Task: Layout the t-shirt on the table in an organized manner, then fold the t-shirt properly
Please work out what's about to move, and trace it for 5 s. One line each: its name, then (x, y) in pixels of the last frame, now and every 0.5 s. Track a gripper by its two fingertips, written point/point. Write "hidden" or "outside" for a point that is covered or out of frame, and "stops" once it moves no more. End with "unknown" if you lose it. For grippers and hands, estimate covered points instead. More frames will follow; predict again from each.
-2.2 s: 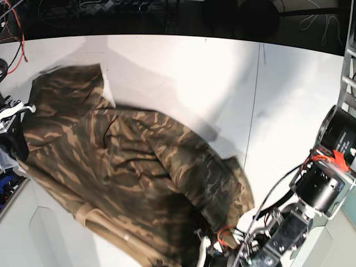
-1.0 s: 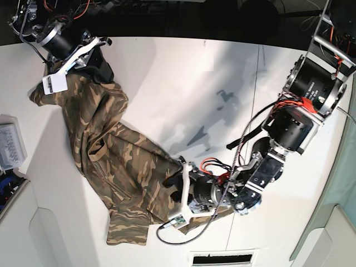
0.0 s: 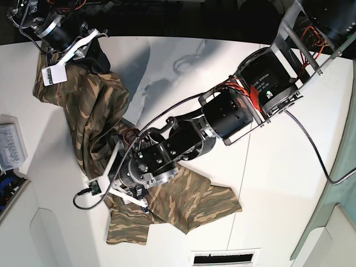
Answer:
camouflage t-shirt: (127, 160) (138, 150) (146, 146) (153, 147) (196, 155) (252, 146) (259, 137) stops
robot's left gripper: (109, 188)/(103, 172) (111, 174)/(99, 162) (131, 167)/(118, 153) (138, 175)/(138, 175) (248, 249)/(247, 249) (318, 241)/(307, 237) (278, 192)/(269, 185) (214, 174)/(200, 162) (216, 170)/(208, 163) (212, 160)/(208, 156) (204, 155)/(190, 144)
robot's right gripper: (107, 74)/(106, 74) (145, 68)/(143, 69) (187, 61)/(185, 61) (184, 67)/(182, 68) (233, 112)/(231, 113) (257, 102)/(236, 120) (199, 142)/(178, 148) (187, 121)/(168, 128) (166, 108)/(147, 115) (164, 106)/(145, 113) (156, 108)/(138, 115)

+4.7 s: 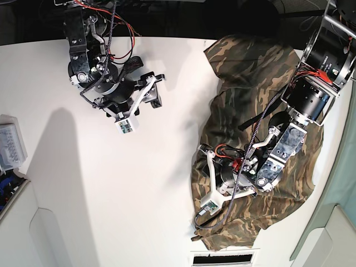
camouflage t-shirt: (259, 139) (259, 139) (251, 140) (224, 143) (211, 144) (211, 144) (214, 142) (219, 138) (209, 134) (196, 131) (196, 129)
robot's left gripper: (209, 178)/(199, 169) (210, 158)/(197, 147) (180, 153)/(179, 152) (233, 210)/(232, 209) (250, 153)/(240, 146) (242, 172)/(232, 165) (242, 162)/(233, 155) (239, 136)/(230, 129) (234, 125)/(224, 119) (195, 105)/(186, 97) (212, 132)/(202, 123)
robot's right gripper: (162, 107)/(143, 114) (154, 109)/(135, 115) (154, 110)/(135, 116) (137, 120)/(118, 122) (141, 130)/(123, 132) (153, 122)/(136, 123) (167, 104)/(166, 104) (204, 46)/(204, 46) (186, 115)/(167, 123) (169, 142)/(150, 145) (177, 144)/(160, 146)

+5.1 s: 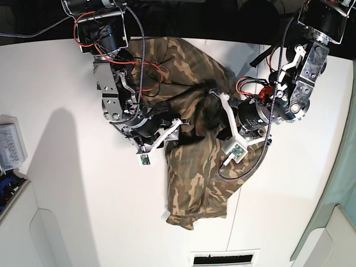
camouflage t-shirt: (196, 129) (199, 127) (200, 140) (198, 146) (195, 147) (190, 142) (184, 141) (183, 141) (172, 142) (129, 143) (98, 146)
robot's left gripper: (213, 134)/(203, 125) (227, 131)/(216, 123) (235, 116)/(225, 109) (255, 117)/(245, 111) (289, 130)/(280, 122) (287, 141)/(278, 133) (288, 166)/(278, 160) (287, 143)/(277, 139) (246, 111)/(236, 106) (287, 109)/(279, 101) (268, 110)/(260, 101)
robot's right gripper: (184, 144)/(167, 146) (188, 158)/(188, 158) (200, 209)/(199, 209) (160, 210)/(159, 211) (90, 227)/(89, 227) (78, 175)/(73, 175) (75, 141)/(62, 139) (87, 114)/(71, 110) (90, 128)/(89, 128) (39, 187)/(39, 186) (63, 187)/(47, 183)

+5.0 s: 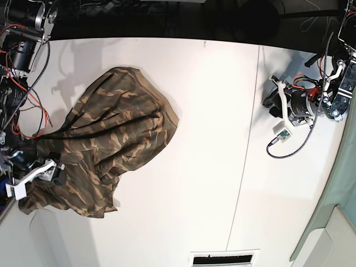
camouflage t-shirt: (98, 146) (96, 146) (108, 156) (109, 155) (111, 153) (116, 153) (124, 151) (136, 148) (148, 144) (154, 142) (155, 142)
robot's left gripper: (268, 110)/(260, 101) (212, 118)/(200, 107) (217, 111)/(203, 102) (252, 118)/(238, 113) (246, 111)/(232, 107) (250, 110)/(236, 105) (283, 118)/(270, 112) (291, 120)/(278, 112) (280, 114)/(268, 106) (255, 95)/(243, 87) (231, 96)/(218, 89)
robot's right gripper: (63, 187)/(47, 183) (94, 125)/(78, 122) (177, 109)/(160, 111) (167, 127)/(148, 128) (107, 121)/(92, 114) (110, 133)/(109, 133) (154, 157)/(154, 157) (229, 113)/(217, 122) (124, 145)/(103, 145) (58, 123)/(43, 116) (79, 131)/(78, 130)

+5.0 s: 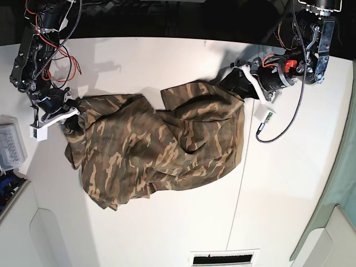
camouflage t-shirt: (155, 142) (147, 123) (129, 116) (125, 115) (125, 115) (123, 115) (102, 111) (80, 102) (72, 102) stops
robot's left gripper: (231, 96)/(218, 89) (261, 103)/(248, 95) (274, 105)/(261, 96) (267, 135)/(254, 129) (226, 113)/(212, 106) (226, 115)/(212, 109) (280, 123)/(266, 116) (265, 117)/(252, 108) (234, 106)/(221, 94) (235, 102)/(223, 90) (220, 102)/(208, 90)
robot's right gripper: (79, 131)/(78, 130) (28, 137)/(27, 136) (35, 139)/(20, 134) (40, 118)/(27, 111) (38, 102)/(26, 93) (40, 105)/(39, 105) outside (46, 137)/(34, 137) (0, 137)/outside outside outside

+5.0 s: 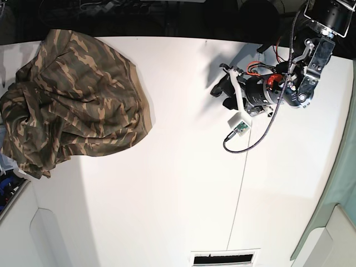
camouflage t-shirt: (72, 102) (75, 102) (76, 102) (75, 102) (71, 100) (65, 98) (61, 96) (60, 96) (65, 98) (87, 110) (128, 120)
robot's left gripper: (220, 102)/(208, 90) (181, 104)/(167, 93) (173, 115)/(160, 104) (145, 106)/(133, 93) (146, 100)/(134, 87) (182, 118)/(170, 106) (151, 125)/(139, 111) (135, 113)/(121, 103) (124, 109)/(123, 109) (168, 127)/(167, 126) (227, 141)/(226, 140)
robot's right gripper: outside (32, 128)/(23, 126) (33, 125)/(32, 124) (19, 124)/(18, 124) outside outside outside outside outside outside outside

